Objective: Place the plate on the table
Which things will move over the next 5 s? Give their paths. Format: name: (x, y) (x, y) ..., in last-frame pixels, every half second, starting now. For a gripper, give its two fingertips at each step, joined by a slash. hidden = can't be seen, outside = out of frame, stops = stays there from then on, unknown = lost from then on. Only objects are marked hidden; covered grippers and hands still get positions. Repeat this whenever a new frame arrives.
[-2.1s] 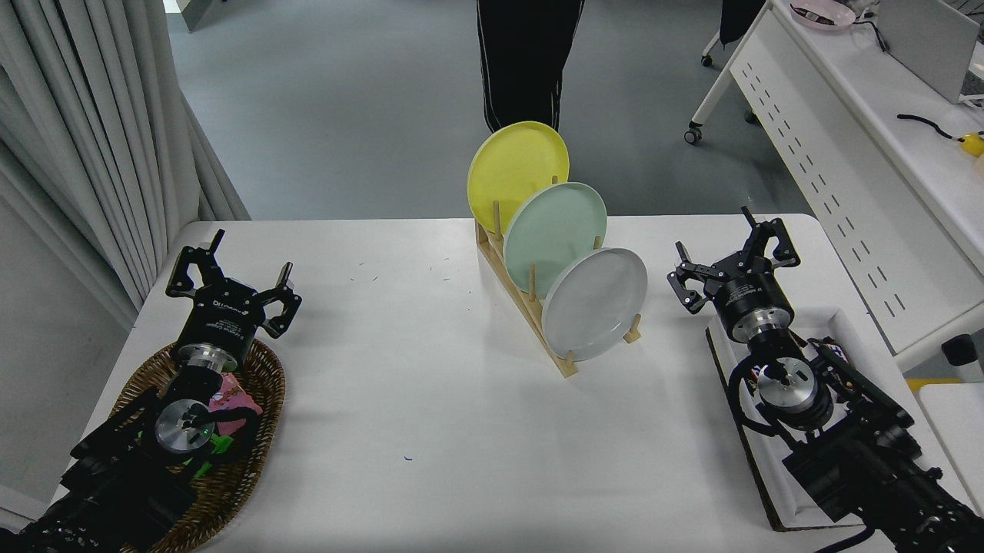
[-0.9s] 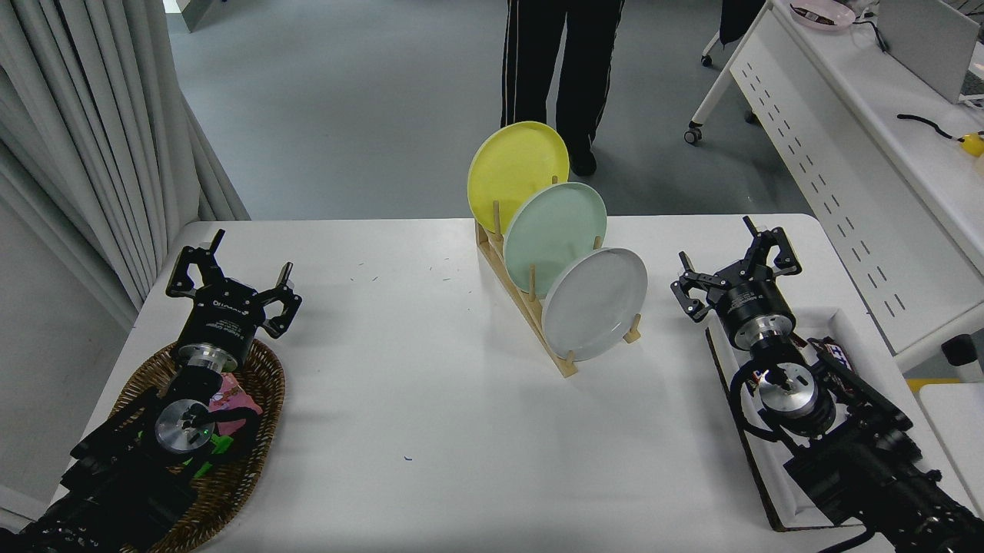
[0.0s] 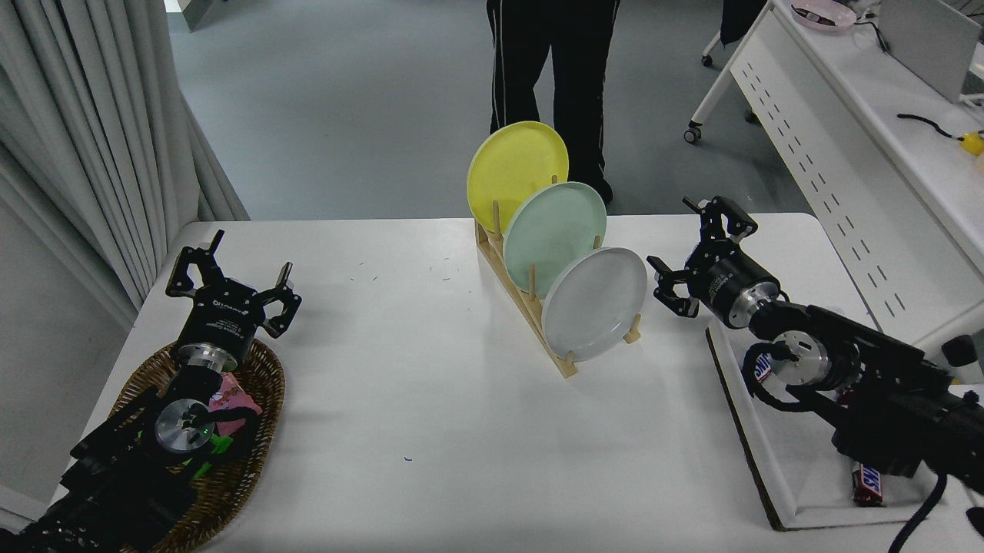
robot's right gripper: (694, 199)/(659, 252) (685, 198)/(669, 258) (671, 196)/(667, 259) (621, 183)/(628, 246) (584, 201)/(599, 261) (579, 218)/(590, 258) (590, 217)/(599, 252) (595, 225)/(600, 250) (595, 234)/(599, 255) (600, 233)/(603, 249) (607, 234)/(609, 247)

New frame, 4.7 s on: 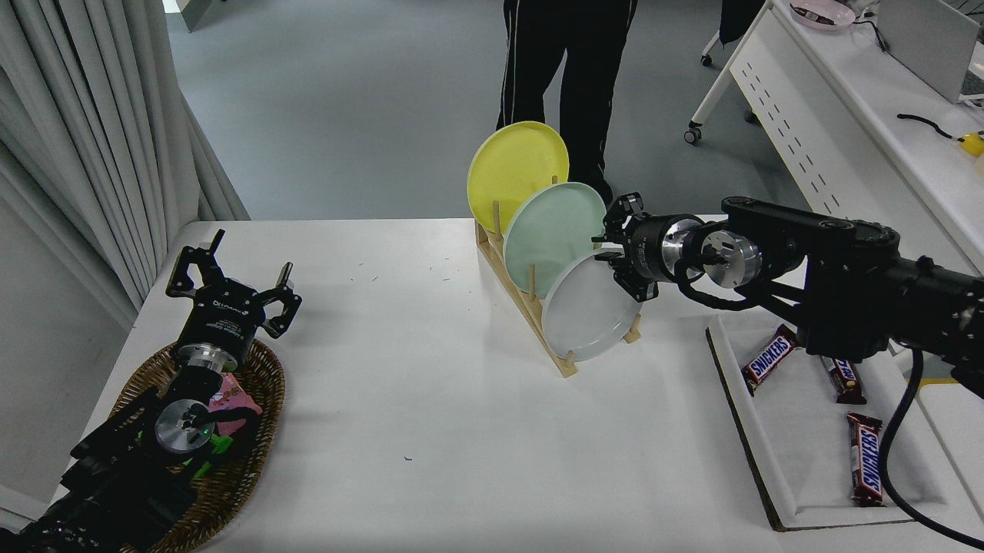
light grey plate: (595, 304) (593, 303) (593, 303) (594, 304) (596, 298) (568, 259) (520, 213) (490, 259) (480, 363) (486, 439) (500, 471)
robot's right gripper: (603, 232)/(605, 246) (608, 234)/(609, 247) (604, 235)/(605, 244) (603, 240)/(603, 241) (602, 234)/(602, 234) (591, 181)/(591, 181) (545, 120)/(545, 120) (521, 166)/(521, 166) (526, 295)/(526, 295) (532, 384)/(532, 384) (547, 420)/(547, 420)

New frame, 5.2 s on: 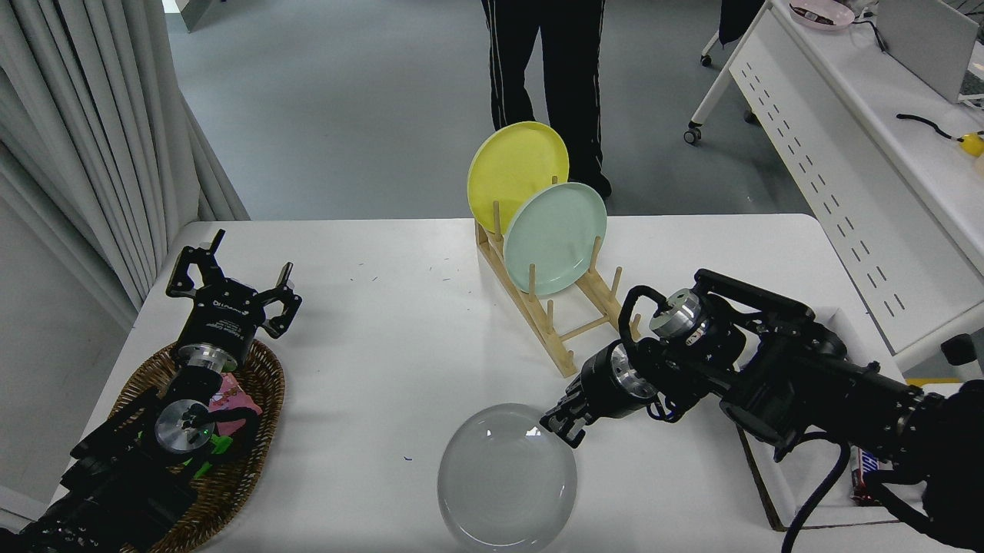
robot's right gripper: (554, 426)/(554, 426) (563, 425)/(563, 425) (567, 419)/(567, 419) (553, 409)/(553, 409) (555, 401)/(542, 420) (556, 380)/(528, 426) (486, 282)/(459, 337) (538, 115)/(486, 167) (718, 77)/(654, 121) (785, 127)/(723, 170) (791, 187)/(729, 223)

